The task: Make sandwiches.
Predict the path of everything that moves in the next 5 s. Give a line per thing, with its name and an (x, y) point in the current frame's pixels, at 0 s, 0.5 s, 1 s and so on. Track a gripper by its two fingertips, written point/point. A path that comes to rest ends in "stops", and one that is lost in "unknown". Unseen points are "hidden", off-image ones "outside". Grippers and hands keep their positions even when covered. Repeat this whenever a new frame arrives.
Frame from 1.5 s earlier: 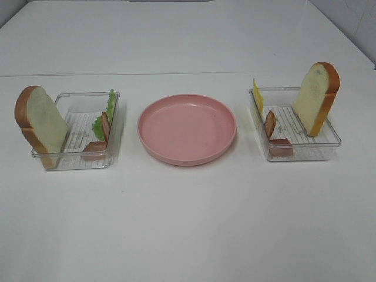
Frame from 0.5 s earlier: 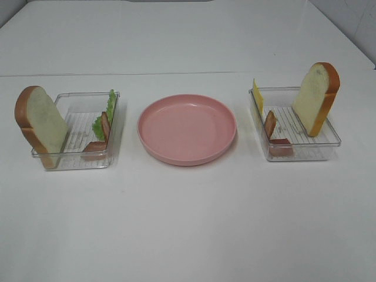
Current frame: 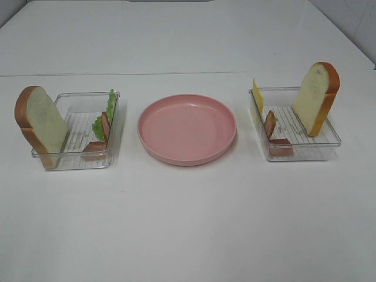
black robot gripper: outside outside outside outside outside outside (0, 110)/(46, 104) (2, 117)/(57, 111) (8, 118)/(63, 111) (16, 124)/(63, 118) (25, 120)/(46, 119)

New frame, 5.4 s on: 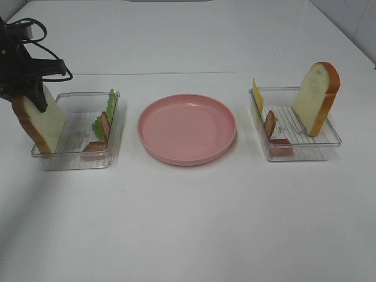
bread slice: (39, 117) (34, 89) (39, 65) (82, 44) (144, 30) (206, 50) (207, 78) (193, 95) (183, 89) (177, 82) (179, 93)
black robot gripper: (22, 113)/(43, 112) (18, 83)/(39, 81) (23, 58)/(43, 56) (68, 35)/(86, 32) (130, 18)/(146, 13) (195, 44)/(208, 37) (196, 74)/(210, 67) (183, 92)/(195, 85) (173, 89)/(184, 81) (168, 83)/(178, 74) (169, 94)/(179, 84)

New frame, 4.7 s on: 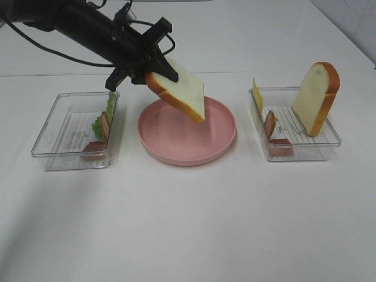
bread slice: (176, 89) (181, 95) (186, 101) (183, 108) (180, 115) (179, 120) (180, 124) (182, 128) stops
black robot gripper: (167, 90)/(177, 81) (171, 97)/(181, 87) (176, 104)/(185, 94) (171, 112)/(188, 95) (164, 121)/(191, 96) (157, 117)/(190, 91) (147, 98)/(184, 80) (138, 80)/(177, 68) (97, 63)/(142, 57) (29, 49)/(80, 47) (5, 56)/(52, 53)

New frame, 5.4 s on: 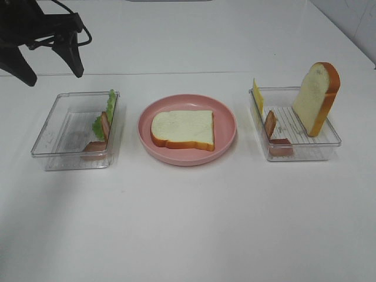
green lettuce leaf: (105, 116) (105, 116) (105, 116) (105, 116) (105, 116) (105, 116) (105, 116) (105, 116) (105, 116) (106, 107) (108, 82)
black robot gripper: (32, 86)/(79, 77) (55, 95)/(98, 86) (87, 97)/(127, 90) (89, 105)/(128, 100) (91, 112)/(129, 107) (95, 107)/(130, 102) (100, 104)/(131, 100) (104, 103)/(126, 102) (111, 102)/(119, 102) (114, 92)/(117, 92) (113, 65)/(116, 64)

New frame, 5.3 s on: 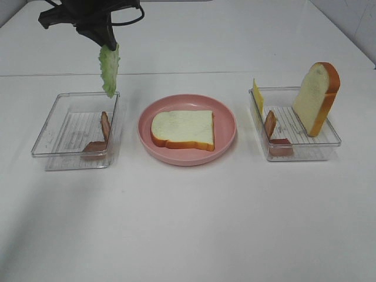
green lettuce leaf: (109, 69) (138, 72) (174, 91) (203, 103) (209, 111) (204, 123) (195, 126) (185, 123) (180, 124) (178, 128) (177, 129)
black robot gripper: (112, 51)/(115, 49) (139, 52)/(143, 51) (176, 70)/(179, 69) (204, 84)/(207, 82) (207, 93)/(210, 91) (195, 107)/(199, 106) (185, 110)/(188, 109) (174, 108)/(178, 107) (161, 101)/(175, 101) (146, 90)/(176, 93) (134, 58)/(172, 61)

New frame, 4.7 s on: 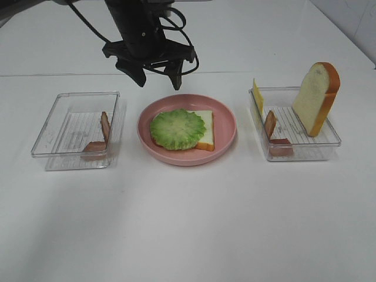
bacon strip: (100, 138) (100, 138) (100, 138) (100, 138) (100, 138) (100, 138) (100, 138) (100, 138) (99, 139) (94, 130) (130, 88)
black robot gripper: (142, 87)/(177, 90) (127, 48)/(166, 51) (65, 58)/(110, 61) (32, 72)/(80, 70) (37, 112)/(87, 106) (42, 128)/(91, 121) (60, 131)/(97, 126) (78, 135)/(103, 130) (95, 137)/(107, 134) (87, 116)/(93, 115) (118, 73)/(124, 71)

